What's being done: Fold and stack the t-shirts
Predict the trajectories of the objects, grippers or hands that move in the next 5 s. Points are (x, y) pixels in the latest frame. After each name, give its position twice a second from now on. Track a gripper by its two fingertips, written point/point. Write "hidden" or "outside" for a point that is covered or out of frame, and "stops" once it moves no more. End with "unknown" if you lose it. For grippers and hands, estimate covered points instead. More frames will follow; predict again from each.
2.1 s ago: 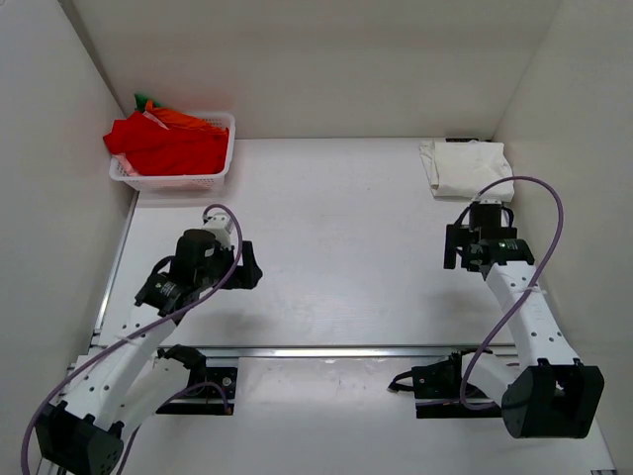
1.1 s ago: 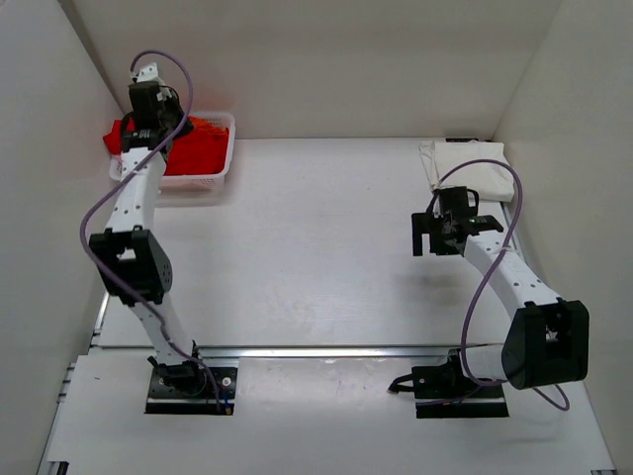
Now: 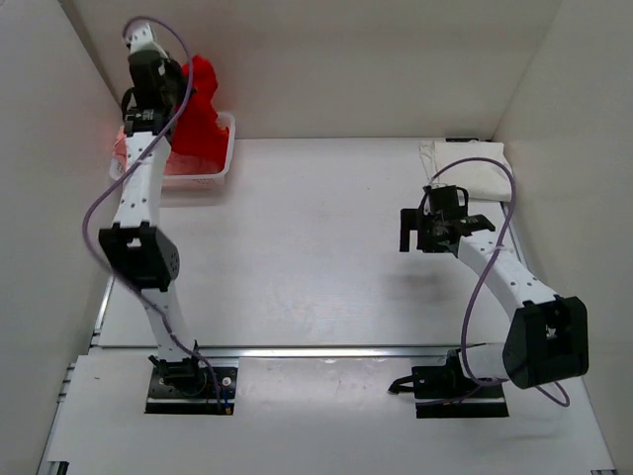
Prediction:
red t-shirt: (193, 119) (314, 148) (329, 242) (329, 242) (329, 241) (328, 233) (329, 236) (339, 209) (364, 135) (318, 236) (322, 243)
robot's left gripper: (190, 79)/(190, 79) (242, 97)/(242, 97) (255, 238)/(269, 230) (310, 267)/(320, 263) (285, 255)/(294, 250) (296, 225)/(308, 221) (310, 236)/(322, 232) (309, 191)/(309, 191) (258, 69)/(258, 69) (245, 190)/(248, 185) (293, 300)/(302, 297)
robot's right gripper: (403, 246)/(439, 247) (417, 239)/(454, 245) (404, 257)/(440, 262) (392, 273)/(424, 277) (393, 289)/(395, 289) (392, 246)/(394, 246) (401, 271)/(403, 271) (420, 225)/(422, 225) (443, 119)/(446, 118) (307, 292)/(317, 281) (397, 235)/(420, 238)

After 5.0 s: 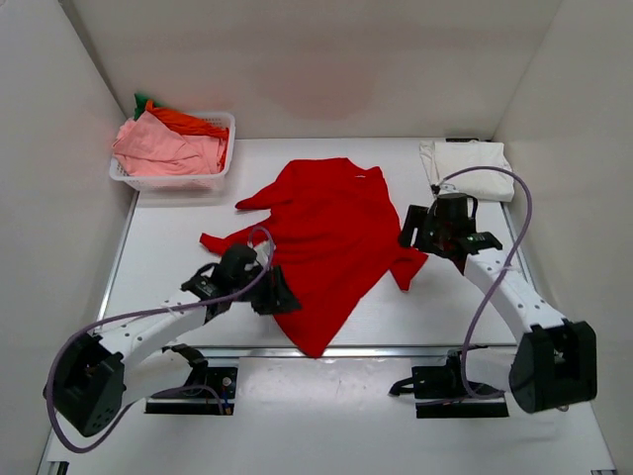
red t-shirt: (322, 243) (322, 243) (321, 243) (317, 242) (311, 238) (312, 237) (326, 214) (371, 169) (380, 145) (355, 102) (371, 146)
robot's left gripper: (292, 309)/(301, 306) (298, 350)/(312, 348) (318, 349)/(324, 348) (300, 309)/(300, 309) (267, 322)/(267, 322) (264, 320)/(264, 320) (252, 191)/(252, 191) (213, 94)/(213, 94) (241, 105)/(241, 105) (218, 49)/(218, 49) (244, 191)/(244, 191)
robot's right gripper: (399, 239)/(421, 242) (400, 262)/(424, 266) (409, 269)/(433, 274) (416, 268)/(437, 275) (410, 253)/(425, 258) (407, 254)/(416, 257) (449, 165)/(452, 166) (561, 69)/(565, 69) (483, 57)/(486, 57) (542, 13)/(544, 14) (474, 153)/(476, 154)

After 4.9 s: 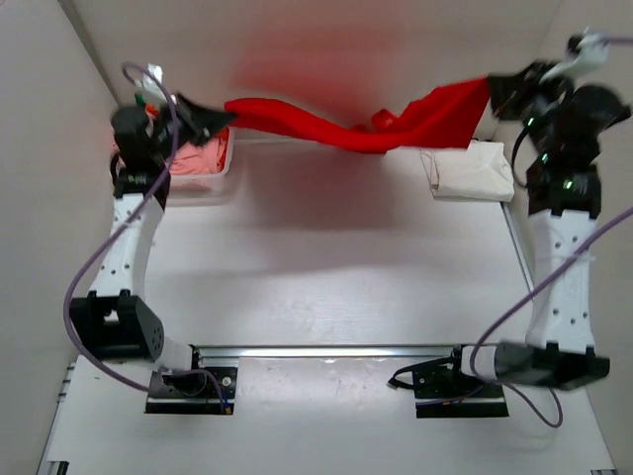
red t-shirt: (381, 121) (346, 213) (336, 247) (336, 250) (336, 250) (335, 249) (334, 248) (332, 246) stops
robot's left gripper: (235, 113)/(235, 113) (242, 273)/(242, 273) (242, 299)/(242, 299) (245, 301)/(245, 301) (245, 300)/(245, 300) (239, 315)/(239, 315) (236, 322)/(236, 322) (232, 316)/(232, 316) (232, 310)/(232, 310) (229, 306)/(229, 306) (227, 307)/(228, 302)
robot's right gripper: (492, 75)/(494, 76) (478, 244)/(480, 245) (464, 275)/(466, 276) (442, 266)/(444, 267) (435, 247)/(437, 247) (430, 233)/(431, 233) (427, 224)/(429, 225) (423, 213)/(425, 213) (421, 210)/(423, 211) (418, 202)/(420, 202) (408, 190)/(414, 191)

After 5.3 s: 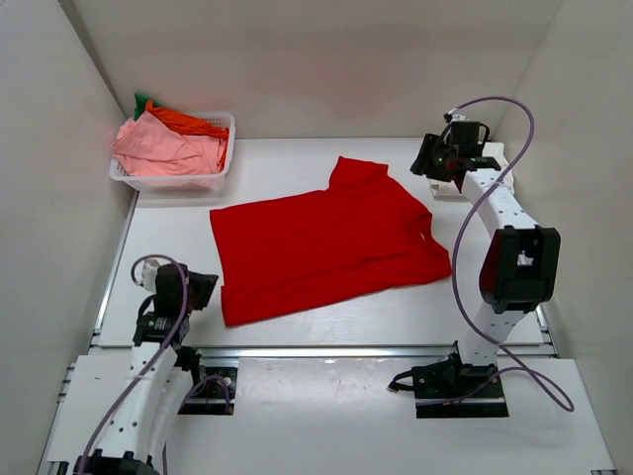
red t-shirt: (328, 244) (328, 244) (329, 248) (329, 250) (329, 250) (329, 250) (329, 250) (328, 256) stops
robot's left gripper: (213, 281)/(216, 276) (233, 273)/(237, 270) (242, 299)/(245, 298) (235, 291)/(239, 289) (231, 246)/(236, 244) (226, 241)/(232, 238) (228, 238)/(233, 236) (227, 238)/(233, 235) (224, 238)/(233, 235) (221, 214)/(235, 208) (218, 211)/(233, 205)
robot's right gripper: (414, 168)/(428, 172) (416, 226)/(431, 230) (408, 284)/(416, 285) (403, 300)/(410, 302) (411, 295)/(419, 298) (401, 317)/(408, 319) (431, 280)/(440, 285) (415, 303)/(424, 307) (424, 306)/(434, 311) (398, 217)/(419, 221) (397, 171)/(418, 175)

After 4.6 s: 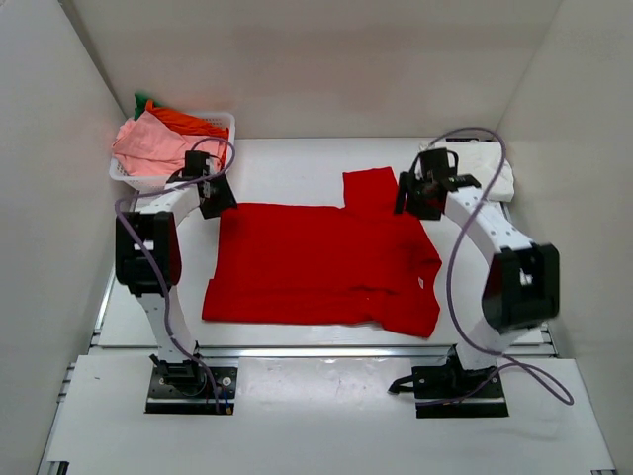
red t-shirt: (327, 260) (327, 260) (327, 260) (327, 260) (328, 259) (327, 262) (325, 271) (324, 280) (324, 282) stops
robot's left gripper: (221, 214)/(236, 207) (218, 211)/(233, 205) (228, 208)/(228, 208) (229, 210)/(229, 210) (231, 211)/(231, 211) (225, 202)/(225, 202) (219, 238)/(219, 238) (213, 253)/(213, 253) (206, 250)/(206, 250) (207, 260)/(207, 260) (210, 275)/(210, 275)
robot's right gripper: (397, 212)/(418, 216) (396, 170)/(417, 173) (386, 177)/(407, 181) (377, 170)/(388, 174) (382, 172)/(383, 172) (402, 160)/(403, 160) (400, 228)/(401, 228) (410, 250)/(412, 250) (417, 251)/(419, 252) (419, 260)/(421, 260) (417, 273)/(419, 274)

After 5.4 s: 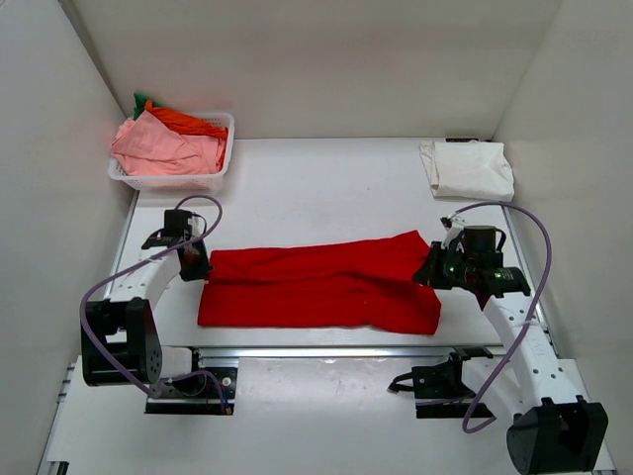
red t-shirt: (324, 286) (324, 287) (323, 287) (323, 287) (311, 267) (309, 240) (311, 234) (308, 237) (304, 242) (300, 245) (299, 245)
robot's left gripper: (206, 275)/(206, 275) (199, 265)/(209, 261) (214, 235)/(221, 232) (245, 257)/(251, 257) (264, 285)/(264, 285) (278, 232)/(278, 232) (267, 261)/(267, 261) (260, 263)/(260, 263) (245, 284)/(245, 284) (242, 289)/(242, 289) (238, 283)/(244, 282)
robot's right gripper: (414, 277)/(416, 277) (416, 270)/(417, 271) (410, 286)/(412, 287) (399, 291)/(413, 296) (368, 228)/(381, 232) (349, 179)/(366, 179) (334, 255)/(347, 253) (323, 291)/(335, 287) (316, 314)/(328, 308) (317, 323)/(319, 323) (277, 363)/(283, 352)

